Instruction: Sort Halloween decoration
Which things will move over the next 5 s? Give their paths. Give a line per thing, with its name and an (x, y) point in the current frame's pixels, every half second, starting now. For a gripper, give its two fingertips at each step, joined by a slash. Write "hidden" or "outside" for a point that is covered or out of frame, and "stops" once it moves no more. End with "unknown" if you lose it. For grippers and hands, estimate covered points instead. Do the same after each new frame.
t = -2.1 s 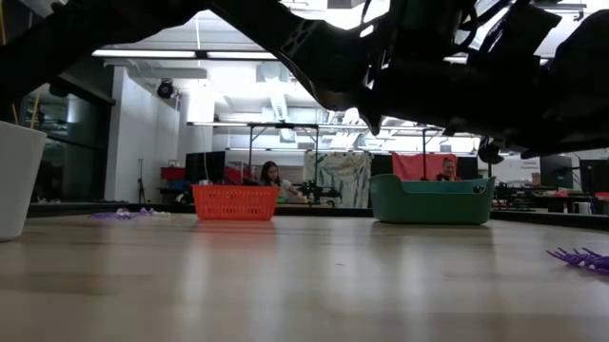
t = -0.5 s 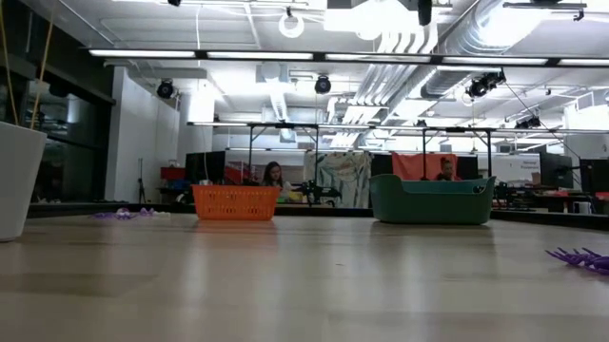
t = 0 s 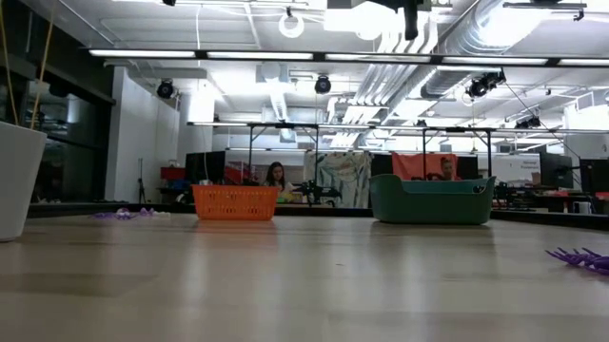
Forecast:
purple toy spider: (600, 263) (600, 263) (600, 263) (600, 263) (600, 263) (600, 263) (600, 263) (601, 260) (602, 255) (604, 250) (604, 249)

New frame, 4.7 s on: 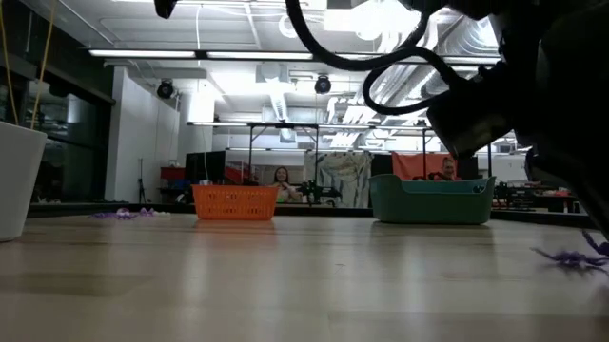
purple toy spider: (568, 257) (567, 257) (566, 257) (541, 254) (524, 252) stops
robot's right gripper: outside outside outside outside (459, 160)/(459, 160) (275, 40)/(275, 40) outside (274, 3)/(274, 3) outside outside (263, 8)/(263, 10)

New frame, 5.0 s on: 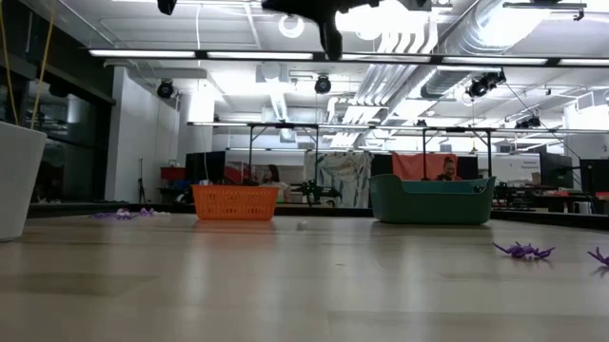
small white toy skull: (302, 225) (302, 226) (302, 226) (303, 226) (304, 226) (309, 226) (315, 224) (366, 213) (417, 194) hidden hidden
robot's left gripper: outside outside outside outside (214, 0)/outside (215, 0)/outside (215, 0)/outside (216, 7)/outside (222, 12)/outside (263, 19)/(265, 3) outside
robot's right gripper: (263, 8)/(263, 10) (293, 142)/(315, 146) (292, 204)/(320, 206) (288, 217)/(318, 219) (294, 228)/(317, 230) (312, 230)/(315, 230) (313, 224)/(315, 224) (371, 217)/(372, 216) (392, 173)/(392, 173) (308, 18)/(308, 18) outside

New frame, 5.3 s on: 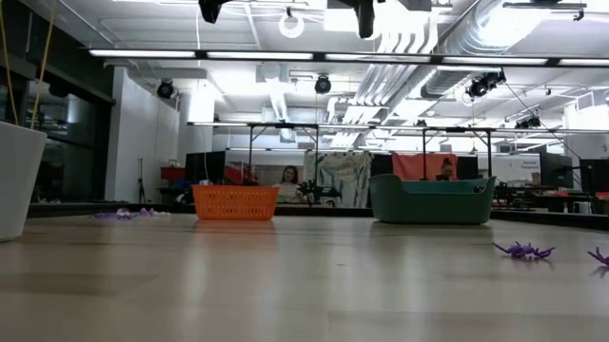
robot's left gripper: outside outside outside outside (245, 0)/outside outside outside outside outside stops
robot's right gripper: outside outside outside outside outside (381, 4)/(381, 24) outside outside outside stops

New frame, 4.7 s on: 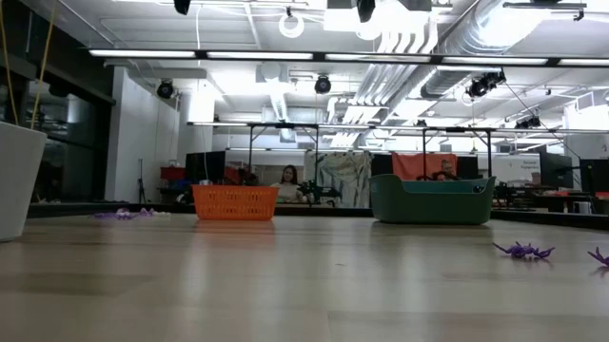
robot's left gripper: outside outside (202, 85)/(203, 84) (140, 174)/(153, 175) (113, 201)/(129, 203) (118, 207)/(134, 209) (134, 205)/(150, 206) (130, 213)/(149, 212) (131, 214)/(150, 212) (125, 218)/(128, 218) (126, 215)/(126, 215)
robot's right gripper: outside outside outside (294, 12)/(294, 12) (294, 11)/(294, 11) (293, 9)/(293, 9) (294, 9)/(294, 9) (294, 11)/(294, 11) (297, 21)/(297, 21) stops

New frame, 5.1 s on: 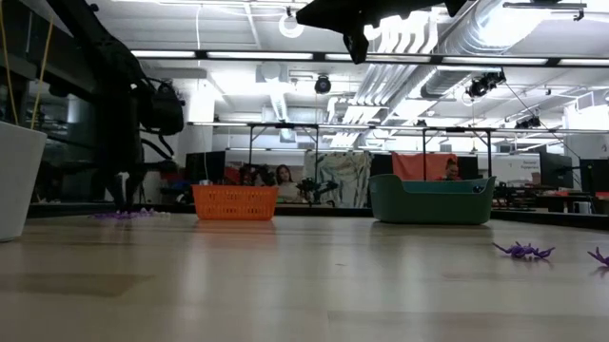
purple toy spider: (524, 252) (524, 252) (524, 252) (524, 252) (524, 252) (524, 252) (524, 252) (524, 252) (511, 251) (502, 251) (502, 251)
white toy bone: (125, 214) (167, 142) hidden hidden (317, 17) (422, 32) hidden hidden (548, 255) stops
robot's left gripper: (124, 213)/(125, 213) (172, 141)/(172, 141) (227, 1)/(227, 1) outside (273, 5)/(273, 4) (410, 62)/(410, 62) outside outside (592, 105)/outside (418, 146)/(422, 136) (339, 102)/(339, 84)
robot's right gripper: (297, 17)/(297, 17) (295, 12)/(295, 12) outside outside outside outside outside outside outside outside outside

